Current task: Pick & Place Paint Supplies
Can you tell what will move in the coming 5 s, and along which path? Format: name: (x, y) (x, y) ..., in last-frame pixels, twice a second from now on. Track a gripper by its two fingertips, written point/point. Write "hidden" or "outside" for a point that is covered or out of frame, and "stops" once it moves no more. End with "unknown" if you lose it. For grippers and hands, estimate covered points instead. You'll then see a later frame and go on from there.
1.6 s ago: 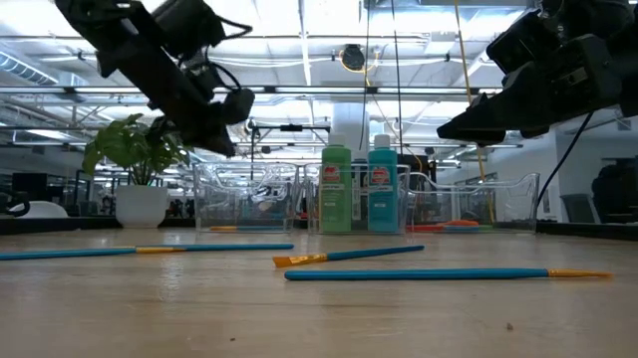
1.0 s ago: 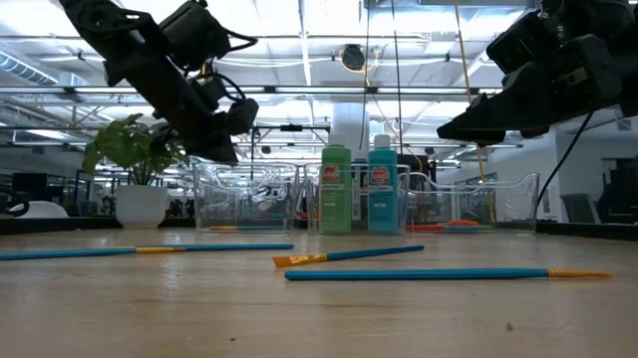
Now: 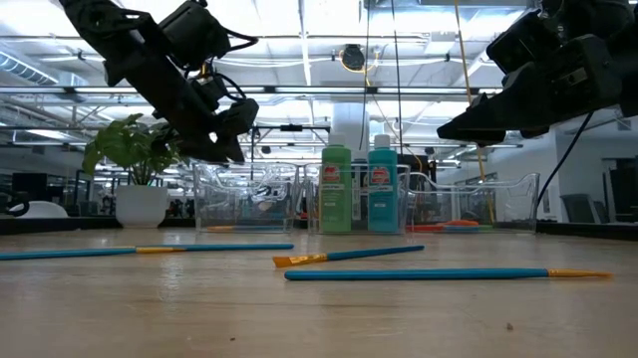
robot's left gripper: (235, 153)/(247, 150) (247, 146)/(267, 138) (292, 102)/(303, 79) (300, 46)/(298, 10) (194, 136)/(167, 109) (153, 236)/(126, 231) (182, 226)/(170, 225) (213, 212)/(210, 210) (168, 208)/(161, 219) (143, 220)/(137, 235) (131, 225)/(125, 239)

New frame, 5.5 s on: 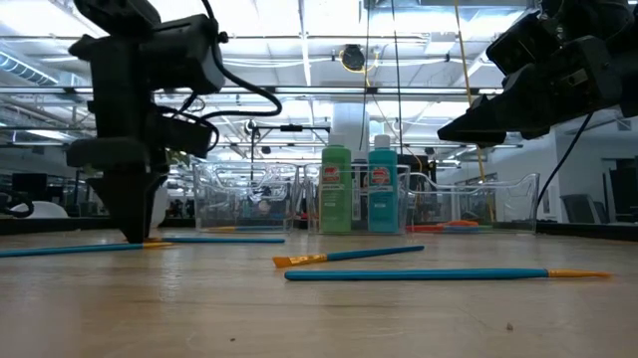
blue paintbrush: (203, 240) (203, 240) (205, 239) (207, 238) (233, 202) (283, 118) (298, 80) hidden hidden hidden hidden
robot's left gripper: (129, 237)/(122, 242) (124, 238)/(121, 240) (137, 240)/(136, 240) (148, 238)/(148, 238) (169, 217)/(169, 217) (235, 131)/(235, 131) (259, 76)/(259, 76) outside outside outside outside

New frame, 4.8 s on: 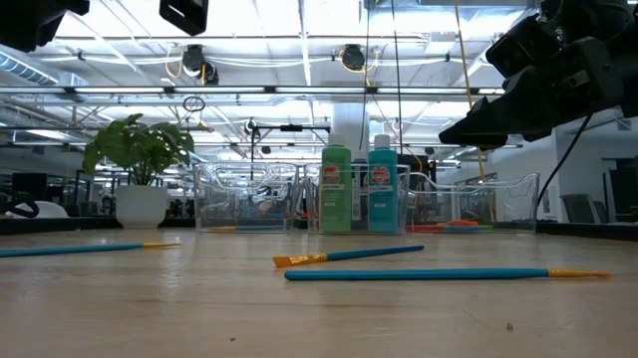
blue paintbrush: hidden hidden hidden (258, 2) (261, 3) (265, 4) (270, 4) (278, 8) (289, 19) (303, 56) (288, 46)
robot's left gripper: outside outside outside outside outside outside outside (271, 16)/(271, 15) (269, 42)/(270, 42) (262, 82)/(262, 82) (244, 76)/(244, 76)

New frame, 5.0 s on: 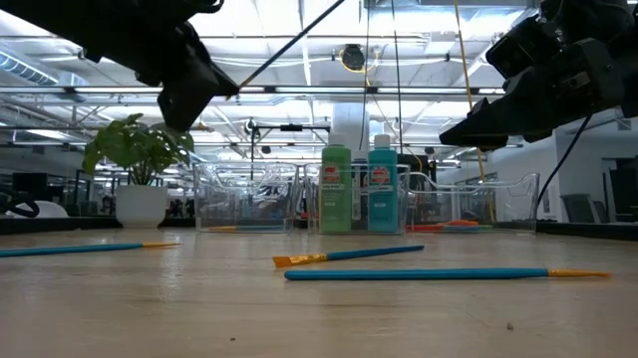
blue paintbrush: (288, 46) (283, 43) (294, 55) (317, 78) (290, 27) (286, 33) (256, 142) (248, 217) (247, 228) stops
robot's left gripper: (244, 76)/(244, 76) (238, 70)/(238, 70) (252, 87)/(252, 87) (296, 115)/(296, 115) outside (274, 58)/(274, 58) (248, 130)/(248, 130) (241, 138)/(251, 132) (227, 106)/(222, 77) (186, 223)/(188, 218) (165, 245)/(167, 246)

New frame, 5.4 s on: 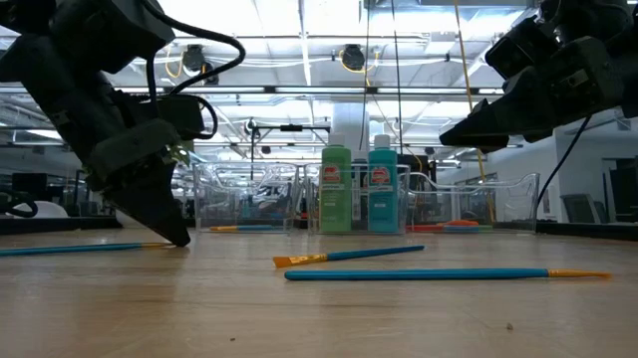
blue fine-tip paintbrush: (82, 249) (232, 141) (284, 110) (298, 111) (296, 112) (306, 105) (333, 87) (350, 78) (350, 82) (336, 63) (304, 20)
robot's left gripper: (170, 241)/(170, 241) (273, 84)/(273, 84) (304, 14)/(304, 14) (306, 12)/(306, 11) (305, 11)/(305, 11) (305, 11)/(305, 11) (303, 6)/outside (327, 43)/(334, 14) (357, 30)/(364, 13) (347, 13)/(348, 12) outside
robot's right gripper: (456, 130)/(443, 139) (455, 128)/(443, 138) (425, 107)/(414, 120) (311, 136)/(313, 150) (287, 126)/(291, 136) (299, 183)/(299, 183) (368, 168)/(368, 168) (360, 135)/(360, 135) (362, 138)/(362, 138) (385, 164)/(385, 163) (405, 137)/(406, 141)

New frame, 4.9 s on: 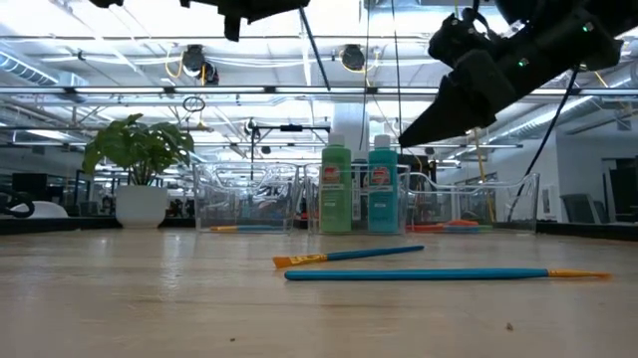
blue fine-tip paintbrush: (305, 21) (299, 19) (290, 27) (266, 82) (247, 154) (248, 191) (248, 227) stops
robot's left gripper: outside outside outside (274, 39)/(275, 38) (254, 114)/(256, 114) (252, 158)/(256, 157) (255, 153)/(260, 151) (284, 116)/(287, 112) (330, 39)/(332, 13) (337, 152)/(344, 132) (304, 255)/(320, 265)
robot's right gripper: (402, 141)/(403, 144) (412, 126)/(413, 132) (412, 124)/(413, 130) (398, 99)/(400, 104) (389, 114)/(390, 122) (390, 120)/(392, 127) (391, 123)/(393, 130) (398, 114)/(395, 121) (436, 86)/(417, 98) (464, 68)/(436, 85) (465, 74)/(437, 91)

